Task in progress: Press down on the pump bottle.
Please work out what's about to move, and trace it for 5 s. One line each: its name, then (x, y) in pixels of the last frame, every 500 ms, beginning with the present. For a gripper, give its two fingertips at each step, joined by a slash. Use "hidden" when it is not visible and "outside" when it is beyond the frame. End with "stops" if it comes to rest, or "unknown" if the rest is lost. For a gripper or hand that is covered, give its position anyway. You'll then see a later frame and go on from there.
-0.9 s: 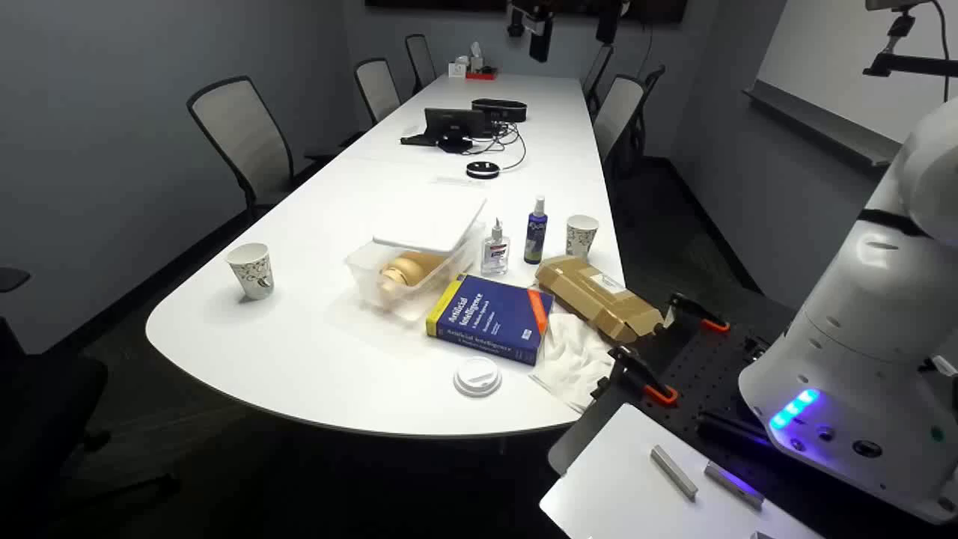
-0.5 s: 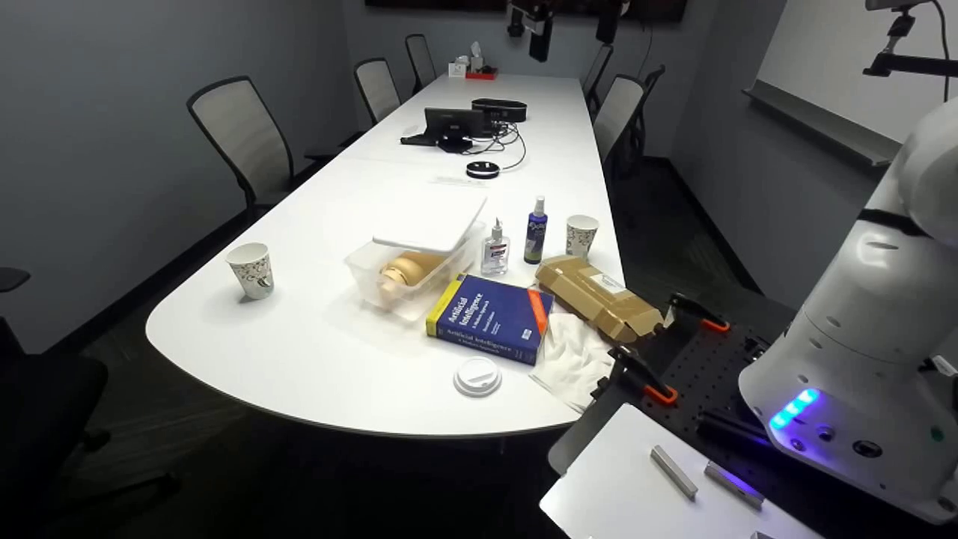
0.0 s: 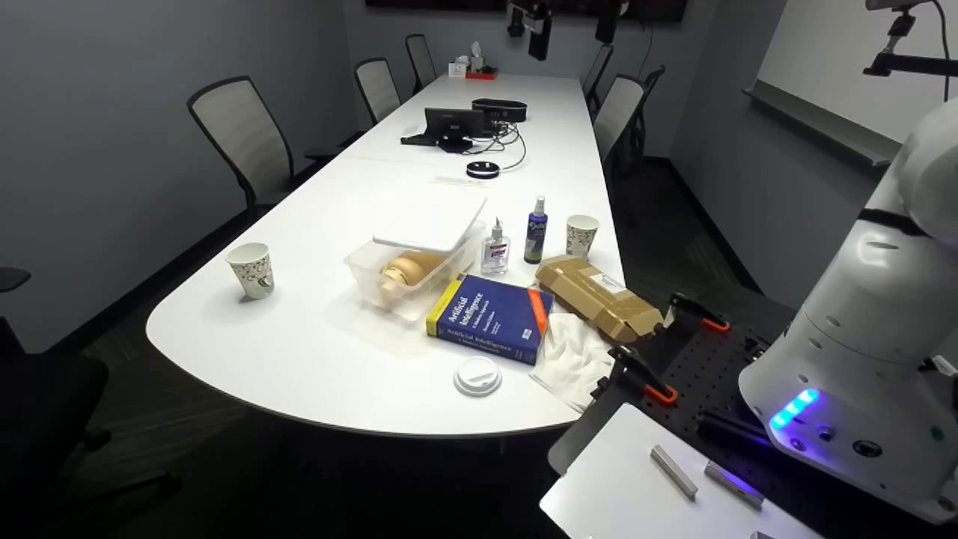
gripper: (596, 40)/(536, 55) (578, 29)/(521, 32) (549, 45)/(501, 43) (529, 88)/(488, 88) (528, 138)/(492, 140) (521, 167)/(487, 169) (506, 187)/(488, 189) (499, 199)/(499, 199) (500, 208)/(500, 208) stops

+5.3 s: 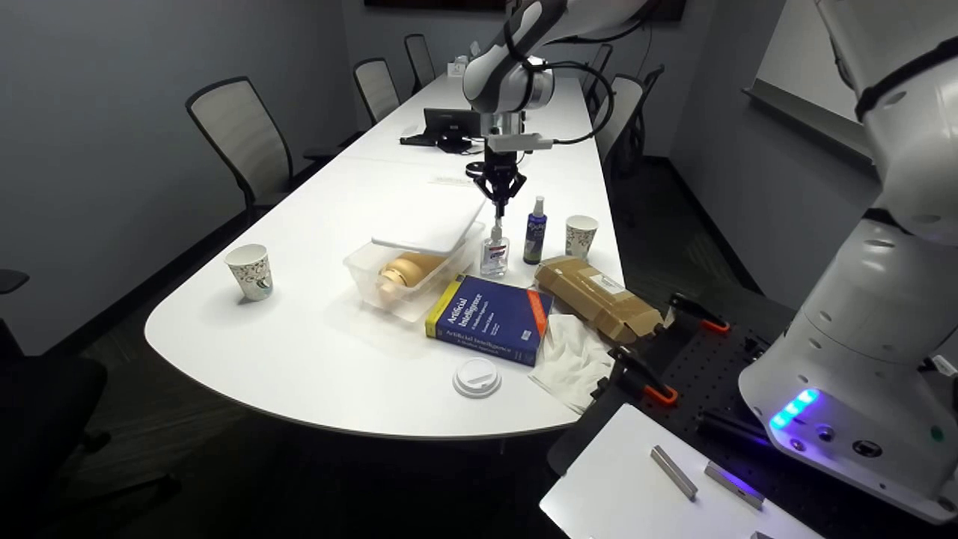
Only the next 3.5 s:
gripper: (501, 216)/(500, 216) (502, 219)/(501, 219) (504, 223)/(504, 223) (501, 221)/(501, 221) (497, 215)/(497, 215) (490, 194)/(490, 194) (487, 153)/(476, 153) (500, 135)/(467, 133)

